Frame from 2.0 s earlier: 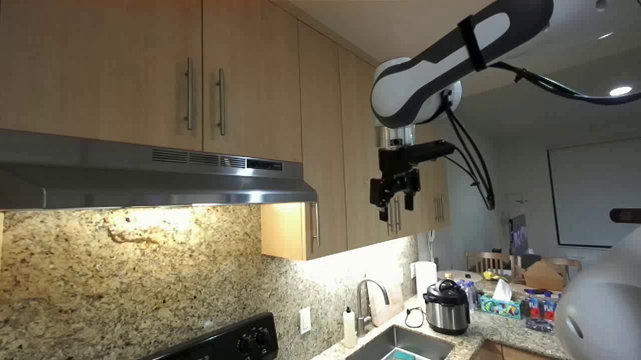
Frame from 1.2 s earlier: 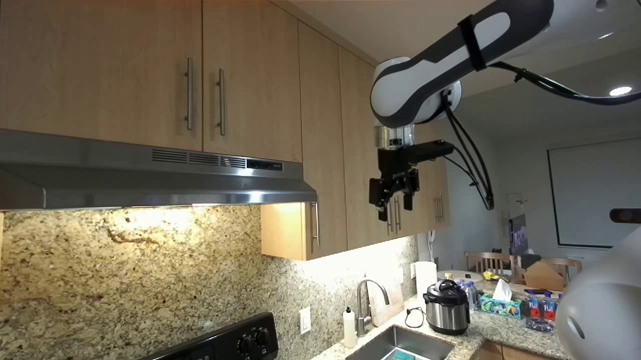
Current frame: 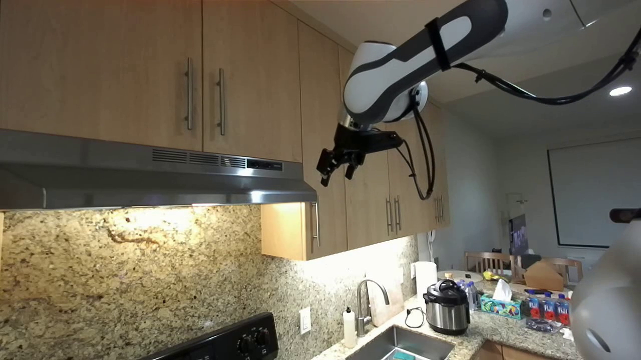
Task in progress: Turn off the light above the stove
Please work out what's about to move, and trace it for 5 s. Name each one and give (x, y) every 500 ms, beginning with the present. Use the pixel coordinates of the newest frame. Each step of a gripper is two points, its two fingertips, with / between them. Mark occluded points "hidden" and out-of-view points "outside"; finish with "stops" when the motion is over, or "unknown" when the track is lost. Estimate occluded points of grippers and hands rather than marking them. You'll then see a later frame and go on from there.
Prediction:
gripper: (347, 178)/(325, 185) (346, 177)/(323, 183) (325, 165)/(302, 169) (303, 161)/(281, 162) (293, 161)/(272, 161) (284, 173)/(263, 175) (283, 174)/(262, 175) (281, 174)/(260, 176) (278, 174)/(256, 175) (280, 174)/(257, 175) (294, 172)/(272, 172)

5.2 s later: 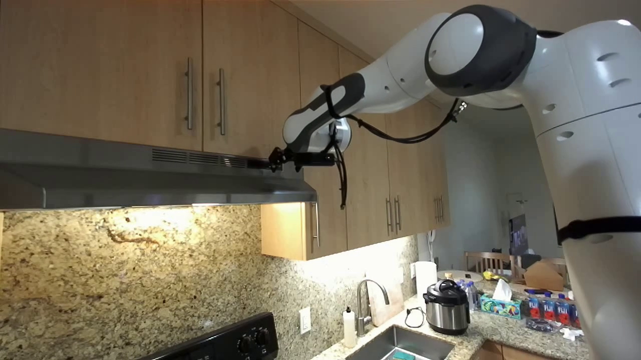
gripper: (295, 171)/(273, 170) (294, 168)/(272, 167) (293, 168)/(271, 167) (292, 168)/(270, 166) (292, 170)/(270, 169) (292, 171)/(270, 169) (301, 167)/(280, 165) (302, 167)/(281, 165) (302, 167)/(280, 165) (315, 163)/(292, 163) (325, 167)/(301, 167)

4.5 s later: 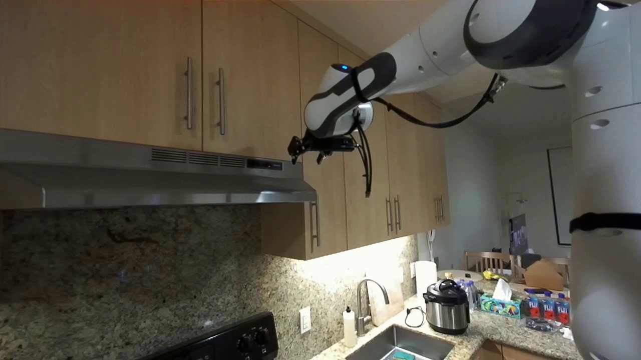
gripper: (317, 163)/(294, 163) (325, 167)/(301, 167) (326, 167)/(301, 167) (337, 166)/(312, 163) (343, 199)/(316, 193) (354, 240)/(325, 236) (372, 260)/(342, 260) (386, 306)/(355, 311) (393, 321)/(369, 335) (364, 313)/(343, 331) (358, 303)/(337, 319)

